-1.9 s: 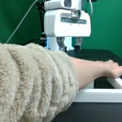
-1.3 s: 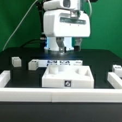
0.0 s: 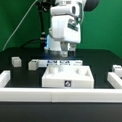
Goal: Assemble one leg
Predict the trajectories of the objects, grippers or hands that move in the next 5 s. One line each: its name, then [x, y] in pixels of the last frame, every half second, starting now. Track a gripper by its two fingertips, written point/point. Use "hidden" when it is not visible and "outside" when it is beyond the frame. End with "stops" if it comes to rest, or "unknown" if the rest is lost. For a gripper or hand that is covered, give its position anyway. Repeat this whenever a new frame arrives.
white square tabletop: [68, 76] [68, 76] [68, 76] [68, 76] [68, 76] [68, 76] [67, 77] [65, 77] [71, 78] [75, 80] [83, 82]
gripper: [66, 57]/[71, 56] [73, 60]/[72, 58] [72, 61]/[72, 59] [72, 65]/[72, 62] [69, 70]/[70, 66] [67, 72]/[69, 68] [68, 70]/[69, 69] [68, 70]/[68, 70] [70, 71]/[70, 70] [72, 71]/[72, 71] [78, 73]/[78, 73]

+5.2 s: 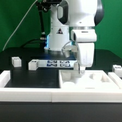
white square tabletop: [87, 83] [91, 83] stops
gripper: [82, 74]/[82, 74] [86, 75]/[85, 74] [87, 77]/[84, 73] [88, 76]/[85, 71] [95, 65]/[93, 62] [93, 66]/[96, 63] [97, 65]/[109, 63] [97, 65]/[114, 63] [104, 66]/outside [109, 66]/outside [103, 67]/[121, 67]

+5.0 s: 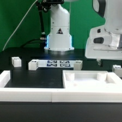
white table leg with markers: [118, 71] [118, 71] [118, 71] [118, 71] [117, 70] [114, 66] [112, 63] [109, 60] [108, 61] [112, 58] [115, 56]
gripper: [103, 67]/[121, 67] [106, 64]/outside [109, 68]/outside [109, 71]/outside [109, 73]/outside [113, 73]/[121, 74] [113, 73]/[121, 73] [103, 59]/[111, 60] [103, 63]/[112, 63] [106, 50]/[115, 49] [114, 49]/outside

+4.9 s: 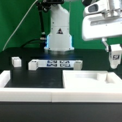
white square tabletop: [91, 83] [91, 83] [91, 83] [91, 83] [91, 83] [91, 83] [91, 83] [89, 82] [85, 81] [83, 80] [83, 80]
white table leg with markers: [115, 56] [114, 56] [109, 59] [109, 61] [110, 69] [112, 68] [114, 67] [115, 73] [111, 71] [108, 71] [108, 71]
gripper: [112, 51]/[121, 50] [113, 47]/outside [107, 51]/[116, 51] [107, 51]/[115, 52] [108, 63]/[117, 63] [109, 61]/[118, 61] [113, 59]/outside [115, 65]/outside [108, 64]/[117, 64] [101, 65]/[118, 66] [100, 66]/[119, 66]

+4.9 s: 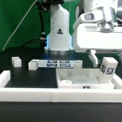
white square tabletop: [83, 80] [83, 80] [83, 80] [83, 80] [84, 80] [84, 80] [87, 80] [90, 81] [91, 82] stops
white table leg with markers: [108, 71] [108, 71] [108, 71] [108, 71] [107, 71] [107, 71] [109, 72] [110, 73] [113, 74] [113, 74] [114, 74]
gripper: [100, 66]/[119, 66] [99, 66]/[119, 66] [99, 67]/[119, 66] [98, 69]/[118, 66] [100, 70]/[116, 68] [104, 69]/[113, 68] [104, 69]/[115, 69] [106, 69]/[116, 70] [112, 69]/[119, 71] [111, 69]/[121, 72] [104, 70]/outside

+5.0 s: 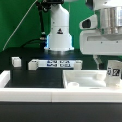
gripper: [104, 70]/outside [104, 71]/outside [104, 71]/outside [110, 71]/[120, 71] [110, 71]/[121, 72] [111, 71]/[120, 73] [113, 71]/[119, 73] [111, 70]/outside [106, 70]/outside [103, 71]/outside [108, 71]/[118, 71]

